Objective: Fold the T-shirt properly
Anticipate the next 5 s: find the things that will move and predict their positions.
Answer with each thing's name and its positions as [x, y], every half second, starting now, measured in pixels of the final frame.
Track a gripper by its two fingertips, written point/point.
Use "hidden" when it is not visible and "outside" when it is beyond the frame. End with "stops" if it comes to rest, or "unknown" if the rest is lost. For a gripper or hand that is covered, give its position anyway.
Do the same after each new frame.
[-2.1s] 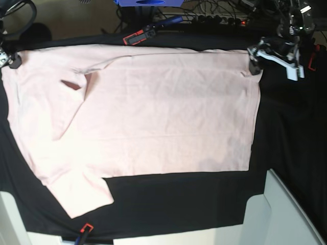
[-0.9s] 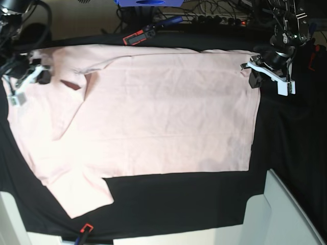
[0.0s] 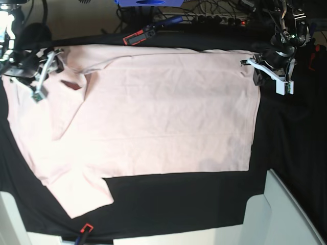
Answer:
robot's left gripper: [252, 78]/[252, 78] [254, 77]/[254, 77] [254, 77]/[254, 77] [254, 77]/[254, 77] [255, 81]/[254, 81] [254, 76]/[254, 76] [254, 77]/[254, 77] [255, 82]/[255, 82] [261, 84]/[261, 84] [288, 86]/[288, 86] [288, 85]/[288, 85]
robot's right gripper: [62, 67]/[49, 73] [66, 70]/[54, 81] [66, 78]/[54, 89] [63, 84]/[61, 85] [67, 96]/[67, 97] [87, 103]/[86, 104] [97, 102]/[92, 109] [67, 131]/[59, 140] [34, 151]/[26, 154] [26, 148]/[18, 146] [20, 138]/[12, 136]

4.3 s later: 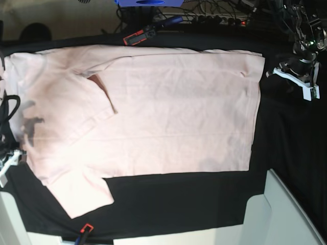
robot's left gripper: [283, 86]/[283, 86] [288, 85]/[288, 85] [289, 85]/[289, 85] [302, 81]/[297, 83] [306, 80]/[299, 82] [312, 113]/[300, 118] [274, 123]/[262, 127] [266, 131]/[254, 135] [262, 124]/[250, 129] [250, 130]/[238, 135] [247, 131]/[243, 133]
robot's right gripper: [26, 158]/[18, 157] [20, 145]/[12, 142] [27, 136]/[19, 134] [32, 138]/[19, 134] [34, 137]/[23, 135] [30, 136]/[29, 136] stops

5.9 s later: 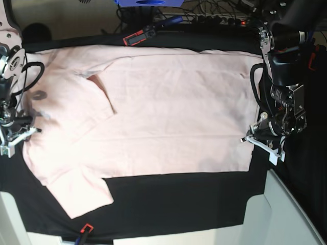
pale pink T-shirt: [128, 116] [127, 116] [126, 116] [125, 114] [125, 111] [125, 108] [125, 105] [124, 101] stops
robot's left gripper: [248, 134]/[247, 134] [250, 132]/[249, 132] [251, 133]/[251, 133] [253, 132]/[252, 132] [253, 124]/[252, 124] [253, 120]/[252, 120] [254, 108]/[254, 108] [253, 96]/[252, 96] [253, 97]/[252, 97] [252, 96]/[252, 96] [253, 94]/[252, 94]
robot's right gripper: [30, 137]/[29, 137] [25, 141]/[24, 140] [23, 142]/[22, 142] [21, 145]/[20, 145] [18, 134]/[17, 134] [18, 130]/[17, 129] [17, 121]/[16, 121] [17, 111]/[16, 111] [11, 116]/outside [16, 141]/[3, 139] [39, 139]/[24, 137]

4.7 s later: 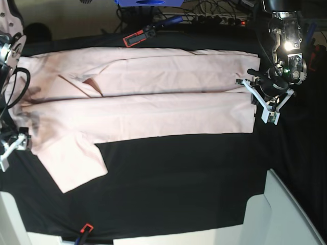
robot's left gripper: [252, 96]/[252, 96] [253, 94]/[252, 94] [253, 94]/[253, 94] [254, 94]/[253, 93] [254, 94]/[254, 94] [254, 95]/[254, 95] [273, 111]/[262, 110] [264, 122]/[251, 123] [257, 127]/[245, 129] [251, 126]/[243, 127] [248, 132]/[247, 132]
robot's right gripper: [30, 146]/[14, 144] [40, 137]/[25, 134] [27, 142]/[12, 138] [36, 137]/[22, 133] [37, 134]/[28, 132] [35, 133]/[34, 132] [35, 133]/[34, 132] [35, 133]/[34, 132] [35, 132]/[34, 132] [35, 132]/[34, 132] [32, 141]/[30, 141]

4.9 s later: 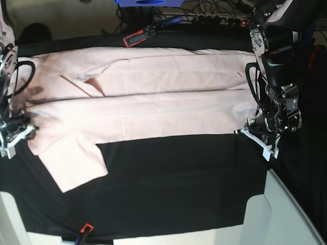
pale pink T-shirt: [125, 100] [127, 107] [127, 109] [127, 111] [126, 111] [125, 104] [122, 96] [122, 95] stops
robot's left gripper: [246, 128]/[245, 128] [252, 145]/[251, 145] [252, 166]/[251, 166] [255, 165]/[254, 165] [259, 162]/[258, 162] [257, 145]/[256, 145] [256, 117]/[255, 117] [257, 101]/[256, 101] [248, 90]/[247, 90] stops
robot's right gripper: [33, 136]/[32, 136] [30, 156]/[29, 155] [22, 166]/[21, 165] [14, 163]/[13, 162] [15, 163]/[14, 162] [14, 143]/[13, 143] [23, 121]/[22, 121] [27, 112]/[26, 112] [28, 109]/[26, 109] [24, 106]/[15, 106] [8, 124]/outside

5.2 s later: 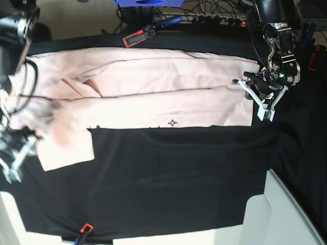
robot's left gripper: [246, 90]/[245, 90] [245, 90]/[244, 90] [245, 90]/[244, 90] [245, 90]/[244, 90] [245, 90]/[244, 90] [245, 90]/[244, 90] [244, 90]/[244, 90] [250, 99]/[241, 98] [238, 107]/[228, 104] stops
robot's right gripper: [35, 151]/[18, 153] [68, 155]/[52, 159] [85, 146]/[70, 153] [89, 145]/[74, 152] [83, 148]/[83, 148] [79, 158]/[79, 158] [53, 147]/[52, 147] [56, 119]/[55, 119] [61, 92]/[61, 92] [69, 81]/[69, 81] [77, 70]/[73, 71]

